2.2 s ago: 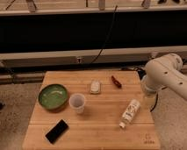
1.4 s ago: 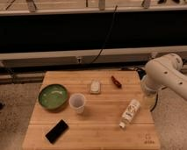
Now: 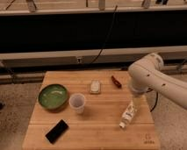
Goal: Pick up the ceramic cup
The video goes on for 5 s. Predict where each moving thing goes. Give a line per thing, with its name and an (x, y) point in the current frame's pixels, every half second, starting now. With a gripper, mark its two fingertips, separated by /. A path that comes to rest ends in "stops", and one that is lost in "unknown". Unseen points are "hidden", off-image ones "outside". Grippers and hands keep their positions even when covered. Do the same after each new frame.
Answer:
robot's right gripper: (136, 108)/(128, 87) (127, 108)/(118, 88) (121, 109)/(110, 90) (114, 110)/(102, 92) (107, 111)/(93, 95) (104, 112)/(89, 97) (102, 112)/(86, 98) (101, 112)/(84, 99) (100, 112)/(83, 100) (99, 113)/(82, 101) (99, 113)/(82, 101)

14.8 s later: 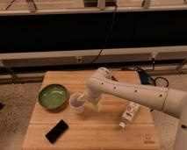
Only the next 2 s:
translucent white cup: (78, 103) (78, 103) (79, 103) (81, 102) (82, 101)
robot's right gripper: (97, 111)/(79, 101) (97, 111)/(79, 101) (95, 110)/(81, 103) (91, 108)/(84, 105) (88, 104)/(87, 104)

